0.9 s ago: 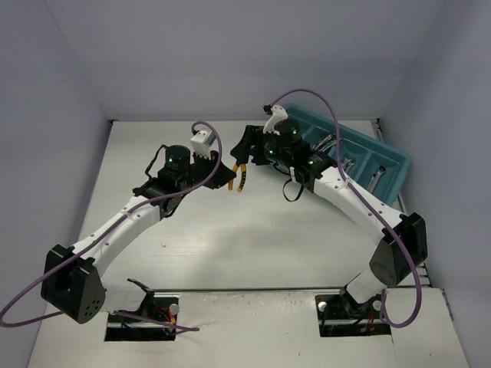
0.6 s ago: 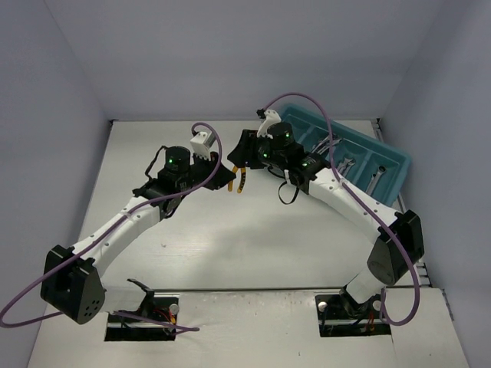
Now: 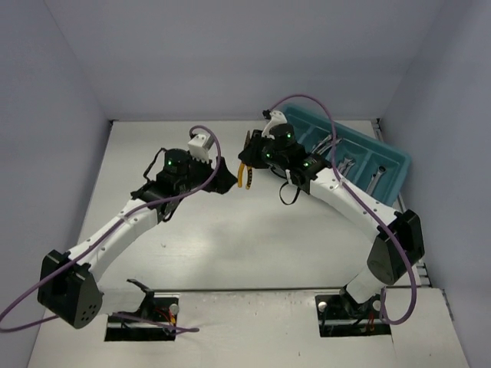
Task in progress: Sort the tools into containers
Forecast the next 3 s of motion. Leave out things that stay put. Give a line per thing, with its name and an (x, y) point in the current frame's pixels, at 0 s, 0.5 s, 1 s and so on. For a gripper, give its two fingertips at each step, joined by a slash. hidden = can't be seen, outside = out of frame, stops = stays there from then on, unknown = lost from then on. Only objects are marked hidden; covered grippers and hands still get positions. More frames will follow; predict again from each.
yellow and black long-nose pliers: (245, 163) (289, 136) (282, 145) stops
robot's left gripper: (219, 173)/(237, 178) (176, 184)/(201, 186) (162, 195)/(188, 197) (161, 194)/(188, 196) (136, 177)/(166, 175) (107, 183)/(141, 178) (105, 199)/(138, 194)
robot's right gripper: (241, 155)/(245, 155) (290, 122)/(294, 123) (273, 132)/(283, 137) (289, 117)/(309, 124) (339, 112)/(374, 119) (367, 183)/(405, 188) (357, 194)/(394, 196)

